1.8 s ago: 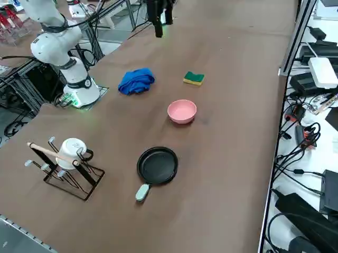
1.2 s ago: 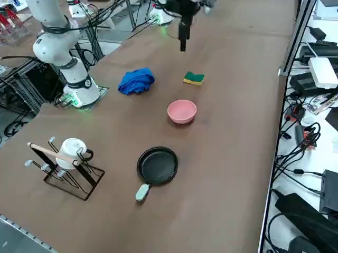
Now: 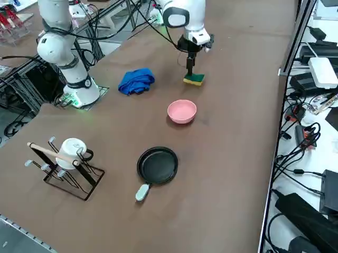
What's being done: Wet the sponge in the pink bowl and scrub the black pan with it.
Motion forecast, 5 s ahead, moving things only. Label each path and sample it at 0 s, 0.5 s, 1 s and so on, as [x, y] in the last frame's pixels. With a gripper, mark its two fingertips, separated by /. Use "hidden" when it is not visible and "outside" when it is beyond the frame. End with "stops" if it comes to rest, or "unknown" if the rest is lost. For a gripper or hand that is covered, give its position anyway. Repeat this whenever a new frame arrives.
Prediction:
green and yellow sponge: [194, 79] [194, 79] [194, 79] [194, 79] [194, 79] [194, 79] [193, 81] [188, 89] [182, 97] [178, 104] [180, 107]
gripper: [190, 75]/[193, 66] [191, 79]/[195, 69] [192, 81]/[197, 72] [193, 82]/[197, 73] [193, 84]/[197, 75] [193, 83]/[196, 78] [194, 84]/[196, 80] [194, 88]/[195, 84] [181, 100]/[182, 95] [176, 110]/[177, 105] [179, 114]/[180, 110]

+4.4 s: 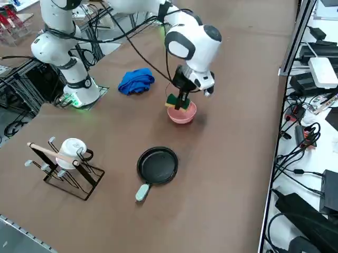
green and yellow sponge: [178, 103] [179, 106] [180, 109] [182, 113] [181, 109] [181, 104] [180, 102] [180, 103] [180, 103] [173, 116] [164, 132]
gripper: [177, 108]/[178, 103] [178, 113]/[179, 109] [180, 118]/[181, 113] [181, 119]/[181, 115] [181, 118]/[181, 113] [180, 109]/[181, 104] [179, 108]/[180, 102] [179, 108]/[180, 103] [179, 108]/[180, 103] [177, 111]/[179, 105] [164, 131]/[166, 125]

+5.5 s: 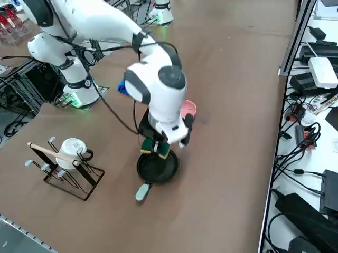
green and yellow sponge: [155, 148] [155, 157] [154, 166] [155, 168] [156, 164] [158, 159] [152, 163] [152, 166] [158, 168] [160, 165] [158, 158]
gripper: [155, 154]/[157, 147] [152, 167]/[154, 160] [151, 176]/[153, 169] [160, 173]/[161, 165] [166, 167]/[167, 160] [157, 163]/[158, 155] [152, 164]/[154, 157] [149, 174]/[150, 166] [157, 177]/[158, 170] [164, 169]/[164, 162] [158, 162]/[158, 155]

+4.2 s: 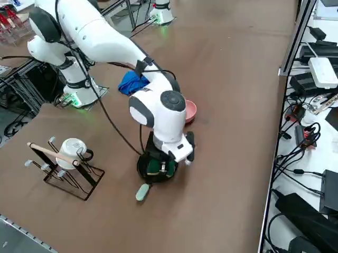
green and yellow sponge: [161, 169] [159, 161] [158, 160] [158, 164] [158, 169] [162, 163] [163, 155] [163, 148] [171, 125] [185, 94] [196, 70]
gripper: [162, 174]/[162, 167] [162, 163]/[163, 156] [153, 166]/[154, 158] [148, 176]/[149, 169] [156, 179]/[156, 171] [164, 168]/[164, 161] [157, 165]/[158, 158] [158, 162]/[159, 154] [171, 130]/[171, 124] [187, 94]/[187, 89] [197, 75]/[198, 71]

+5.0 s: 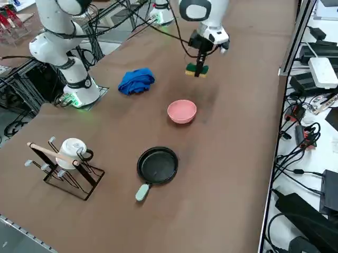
green and yellow sponge: [196, 70] [199, 72] [200, 74] [200, 77] [200, 80] stops
gripper: [197, 75]/[198, 71] [200, 76]/[201, 72] [201, 79]/[202, 75] [200, 84]/[201, 81] [200, 85]/[201, 81] [202, 85]/[204, 75] [207, 78]/[209, 68] [206, 62]/[210, 54] [200, 58]/[204, 49] [194, 54]/[199, 43] [181, 44]/[190, 31]

